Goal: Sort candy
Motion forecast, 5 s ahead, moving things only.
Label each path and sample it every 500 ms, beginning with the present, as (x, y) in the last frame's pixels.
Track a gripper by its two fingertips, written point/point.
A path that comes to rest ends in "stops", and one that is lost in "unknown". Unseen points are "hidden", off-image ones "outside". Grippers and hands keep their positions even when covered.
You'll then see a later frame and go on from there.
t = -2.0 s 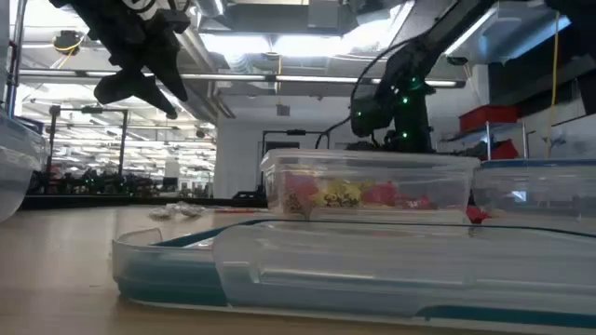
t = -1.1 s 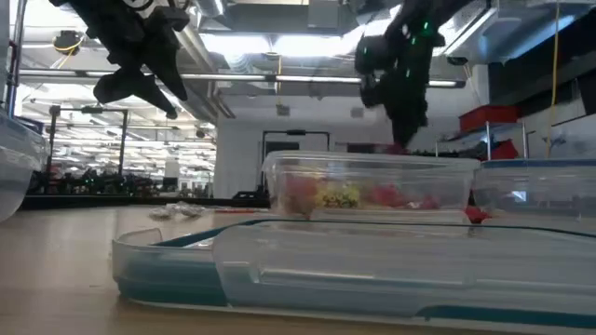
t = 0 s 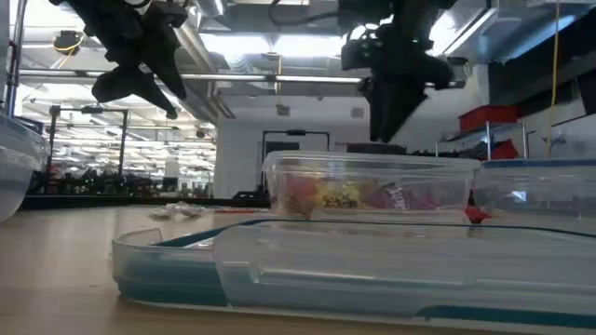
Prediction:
clear plastic candy container: (371, 193) (371, 193) (371, 193) (371, 193) (371, 193) (371, 193) (371, 193) (371, 193) (371, 193) (371, 193) (370, 178)
purple candy packet: (393, 199) (394, 201) (394, 201) (394, 201) (394, 201) (394, 201) (394, 201) (394, 201) (394, 201) (394, 201) (391, 187)
magenta candy packet: hidden hidden hidden hidden hidden hidden (399, 182) (388, 131) (392, 158) (389, 184) (388, 180)
right gripper: (373, 141)/(386, 142) (410, 181)/(425, 181) (408, 201)/(419, 201) (405, 189)/(413, 189) (399, 177)/(410, 177) (394, 196)/(404, 196) (397, 188)/(403, 188) (389, 122)/(396, 122) (385, 152)/(393, 152) (394, 167)/(410, 167) (394, 189)/(412, 189)

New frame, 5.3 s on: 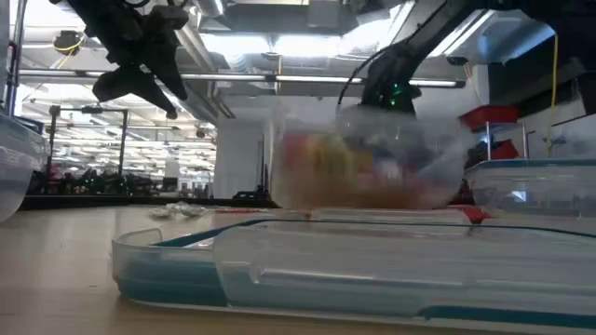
clear plastic candy container: (369, 165) (366, 180) (364, 192) stops
purple candy packet: (387, 173) (383, 190) (380, 203) stops
magenta candy packet: (387, 167) (386, 184) (386, 197) stops
red candy packet: hidden hidden (405, 178) (394, 138) (396, 182) (403, 194) stops
red candy packet: hidden hidden hidden hidden hidden hidden hidden hidden (380, 184) (372, 114) (384, 184)
right gripper: (391, 205)/(408, 205) (397, 191)/(408, 191) (398, 169)/(405, 168) (382, 129)/(389, 128) (377, 156)/(386, 157) (332, 142)/(349, 145) (348, 196)/(365, 196) (364, 194)/(377, 194) (380, 178)/(386, 178) (383, 102)/(389, 101) (375, 136)/(385, 141)

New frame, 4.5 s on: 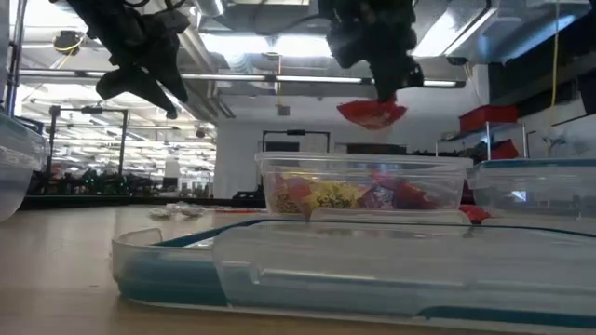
red candy packet: (372, 114) (384, 184) stops
red candy packet: hidden hidden hidden hidden hidden (341, 125) (367, 140) (389, 159) (396, 173) (402, 184) (401, 184)
left gripper: (175, 114)/(186, 102) (176, 114)/(186, 102) (176, 114)/(186, 102) (175, 114)/(186, 101) (175, 114)/(186, 100) (175, 114)/(186, 100) (175, 114)/(186, 101) (172, 115)/(184, 103) (166, 117)/(179, 106) stops
right gripper: (383, 102)/(389, 101) (375, 136)/(385, 141) (353, 154)/(365, 160) (341, 196)/(353, 199) (341, 206)/(349, 207) (348, 158)/(354, 157) (379, 138)/(386, 138) (397, 144)/(406, 143) (399, 141)/(409, 138) (406, 148)/(419, 144) (437, 190)/(453, 190)

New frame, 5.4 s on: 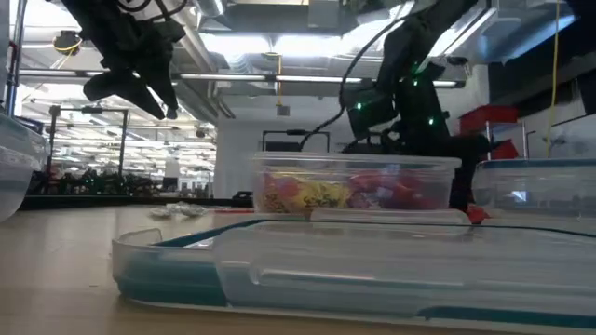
red candy packet: (468, 214) (461, 202) (418, 130) (400, 167) (415, 179) (414, 188) stops
left gripper: (163, 118)/(176, 108) (163, 118)/(176, 108) (163, 118)/(176, 108) (157, 121)/(170, 113) (150, 125)/(160, 117) (154, 123)/(164, 116) (154, 123)/(163, 116) (149, 117)/(158, 107) (136, 101)/(147, 84) (129, 100)/(144, 79) (141, 114)/(160, 90)
right gripper: (450, 213)/(463, 212) (448, 203)/(455, 202) (407, 127)/(415, 127) (390, 145)/(397, 145) (385, 150)/(391, 149) (381, 167)/(390, 170) (324, 91)/(338, 111) (258, 28)/(277, 49) outside outside outside

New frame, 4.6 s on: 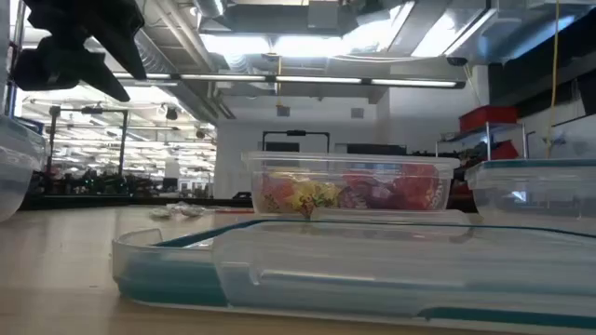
clear lid with teal seal: (382, 270) (382, 270) (382, 191) (382, 112) (382, 33) (321, 10) (293, 5) hidden (358, 92) (348, 123) (351, 134)
left gripper: (128, 100)/(144, 79) (144, 117)/(164, 92) outside outside outside outside (213, 14)/(222, 0) (184, 43)/(193, 18) (150, 64)/(162, 44) (198, 55)/(209, 38) (213, 64)/(224, 50)
right gripper: outside outside outside outside outside outside outside outside (356, 31)/(366, 29) (349, 92)/(361, 90) (356, 122)/(366, 121)

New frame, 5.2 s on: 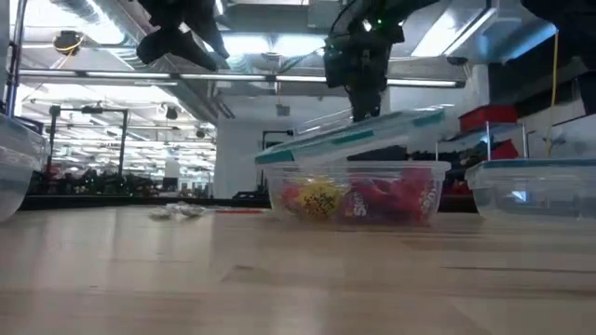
clear plastic candy container: (355, 193) (360, 193) (368, 193) (370, 193) (377, 193) (387, 193) (391, 193) (390, 192) (387, 192) (386, 192) (362, 191)
clear lid with teal seal: (354, 136) (363, 132) (368, 141) (373, 152) (377, 156) (385, 161) (393, 164) (392, 164) (388, 163) (387, 163) (364, 161)
purple candy packet: (359, 206) (361, 206) (368, 206) (369, 206) (374, 206) (384, 206) (391, 206) (390, 206) (389, 206) (388, 206) (365, 205)
magenta candy packet: (376, 200) (379, 200) (385, 200) (387, 200) (392, 200) (402, 200) (406, 200) (406, 200) (404, 200) (403, 200) (380, 199)
red candy packet: (398, 202) (400, 202) (407, 202) (408, 202) (412, 202) (421, 202) (427, 202) (427, 202) (425, 202) (425, 202) (402, 201)
red candy packet: (372, 189) (376, 190) (383, 190) (385, 190) (390, 190) (400, 191) (405, 191) (405, 191) (403, 191) (402, 191) (379, 190)
red candy packet: (393, 193) (396, 193) (403, 193) (405, 193) (410, 193) (419, 193) (424, 193) (424, 193) (421, 193) (421, 193) (398, 192)
red candy packet: (416, 190) (418, 190) (425, 191) (426, 191) (429, 191) (439, 192) (446, 193) (445, 193) (444, 193) (443, 193) (419, 191)
left gripper: (216, 70)/(227, 57) (217, 70)/(227, 57) (221, 70)/(231, 57) (223, 69)/(233, 56) (223, 69)/(233, 56) (222, 70)/(233, 57) (222, 71)/(233, 58) (221, 71)/(233, 58) (221, 71)/(233, 58) (224, 78)/(237, 65) (236, 81)/(247, 65)
right gripper: (360, 131)/(370, 130) (374, 119)/(383, 118) (403, 136)/(412, 136) (410, 160)/(420, 161) (415, 168)/(426, 169) (432, 172)/(443, 172) (429, 167)/(439, 168) (400, 153)/(409, 155) (374, 134)/(380, 141) (438, 158)/(447, 159) (434, 179)/(445, 179)

